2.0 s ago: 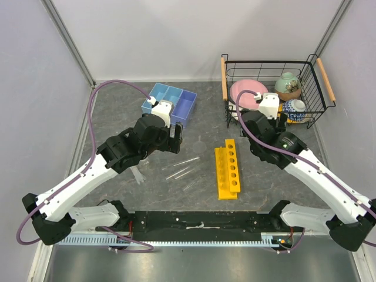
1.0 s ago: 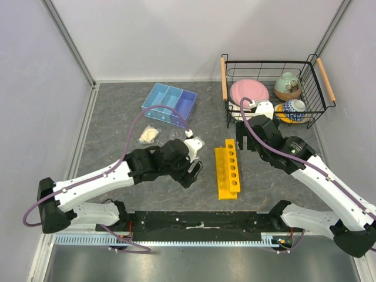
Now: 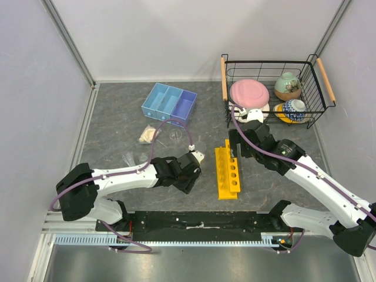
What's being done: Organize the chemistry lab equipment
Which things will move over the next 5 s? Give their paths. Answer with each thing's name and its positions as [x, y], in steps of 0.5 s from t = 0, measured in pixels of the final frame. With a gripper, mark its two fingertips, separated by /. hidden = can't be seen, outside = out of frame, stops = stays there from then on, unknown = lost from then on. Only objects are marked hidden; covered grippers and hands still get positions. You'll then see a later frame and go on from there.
clear glass test tube: hidden hidden hidden hidden [213, 187] [214, 173] [214, 179] [214, 176] [213, 176] [215, 172] [220, 159]
robot's left gripper: [181, 181]/[191, 188] [183, 184]/[191, 190] [186, 188]/[191, 191] [187, 190]/[190, 192] [206, 190]/[209, 193] [209, 178]/[210, 180] [209, 186]/[208, 188] [208, 182]/[207, 185] [208, 182]/[207, 184] [210, 178]/[206, 188] [189, 143]/[205, 149]
robot's right gripper: [233, 147]/[255, 144] [234, 150]/[255, 146] [235, 150]/[256, 146] [237, 151]/[258, 147] [229, 162]/[249, 155] [220, 171]/[233, 160] [215, 174]/[222, 164] [215, 173]/[219, 166] [215, 171]/[217, 168] [214, 169]/[216, 167] [220, 153]/[224, 151]

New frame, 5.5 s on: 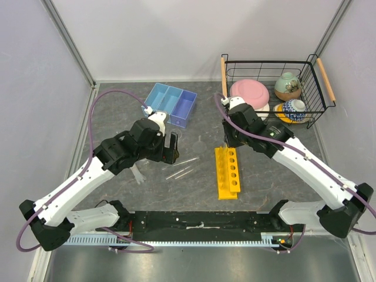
robot's left gripper: [158, 149]/[178, 154] [155, 150]/[175, 155] [155, 150]/[175, 155] [155, 150]/[175, 155] [156, 151]/[175, 156] [157, 154]/[176, 159] [166, 163]/[181, 168] [177, 172]/[184, 175] [179, 176]/[184, 178] stops
robot's right gripper: [227, 139]/[231, 138] [221, 135]/[225, 134] [220, 135]/[224, 133] [221, 140]/[224, 139] [223, 149]/[227, 148] [219, 150]/[232, 147] [225, 136]/[241, 132] [230, 143]/[245, 139] [232, 145]/[247, 140] stops

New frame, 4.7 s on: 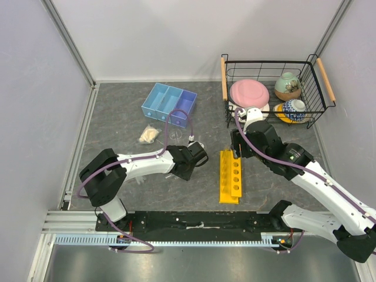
clear glass test tube: [182, 172] hidden hidden hidden hidden hidden [189, 186] [193, 179] [202, 168] [204, 167] [206, 166]
robot's left gripper: [180, 174]/[185, 176] [182, 175]/[184, 176] [188, 181]/[190, 182] [193, 187]/[195, 189] [197, 186]/[203, 191] [201, 188]/[202, 190] [188, 192]/[190, 194] [189, 177]/[191, 178] [199, 173]/[199, 174] stops
robot's right gripper: [232, 146]/[247, 141] [232, 147]/[246, 143] [233, 149]/[248, 145] [235, 153]/[249, 149] [235, 155]/[250, 151] [235, 155]/[250, 151] [233, 156]/[248, 152] [226, 159]/[240, 154] [210, 158]/[221, 152] [206, 156]/[213, 151] [208, 154]/[212, 151]

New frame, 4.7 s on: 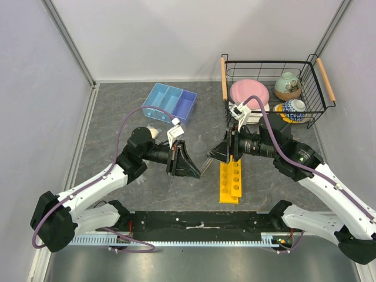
clear glass test tube: [206, 166] [206, 166] [207, 165] [209, 159] [230, 152] [238, 148] [236, 147] [235, 148] hidden hidden hidden
robot's left gripper: [201, 174]/[200, 175] [201, 172]/[201, 174] [201, 172]/[201, 174] [202, 158]/[205, 167] [178, 150]/[193, 155] [172, 155]/[187, 160] [170, 156]/[185, 161] [170, 156]/[185, 161] [168, 156]/[183, 162] [166, 158]/[181, 165] [166, 158]/[180, 165]
robot's right gripper: [206, 154]/[212, 150] [208, 155]/[211, 151] [209, 153]/[211, 152] [213, 145]/[215, 144] [237, 132]/[240, 132] [242, 133]/[245, 133] [239, 130]/[242, 130] [238, 135]/[242, 134] [238, 145]/[241, 144] [236, 144]/[239, 144] [234, 144]/[237, 144]

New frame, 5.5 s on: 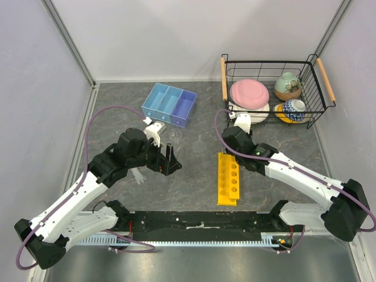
clear glass test tube: [175, 170] [175, 170] [175, 170] [175, 170] [175, 170] [175, 170] [176, 174] [195, 171] [204, 176] stops
robot's left gripper: [166, 158]/[181, 165] [163, 159]/[179, 162] [170, 171]/[180, 172] [170, 173]/[180, 174] [173, 173]/[179, 174] [174, 173]/[178, 174] [173, 179]/[175, 179] [190, 177]/[192, 178] [201, 185]/[201, 187] [198, 179]/[198, 181] [197, 182]/[196, 184]
robot's right gripper: [228, 143]/[241, 143] [232, 137]/[247, 136] [234, 141]/[250, 139] [234, 145]/[250, 142] [235, 146]/[250, 143] [234, 147]/[248, 143] [233, 147]/[247, 144] [226, 156]/[239, 151] [220, 168]/[228, 161] [216, 169]/[223, 162] [209, 161]/[215, 155]

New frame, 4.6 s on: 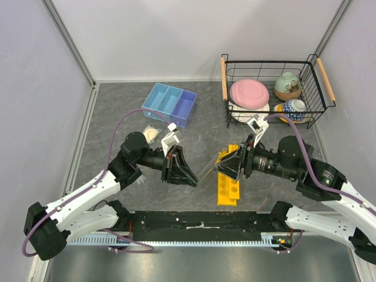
clear glass test tube: [203, 175] [202, 175] [201, 175] [212, 167] [230, 155] [234, 155] [233, 154] [232, 155] hidden hidden hidden
robot's left gripper: [198, 182]/[197, 183] [197, 182]/[196, 184] [196, 182]/[196, 184] [200, 163]/[199, 175] [176, 154]/[191, 159] [171, 158]/[187, 162] stops
robot's right gripper: [213, 166]/[220, 159] [210, 160]/[214, 156] [211, 159]/[212, 157] [217, 153]/[220, 151] [237, 140]/[241, 139] [239, 139]/[243, 139] [238, 139]/[242, 138] [238, 143]/[242, 142] [236, 146]/[240, 146] [234, 150]/[238, 150] [231, 151]/[239, 151]

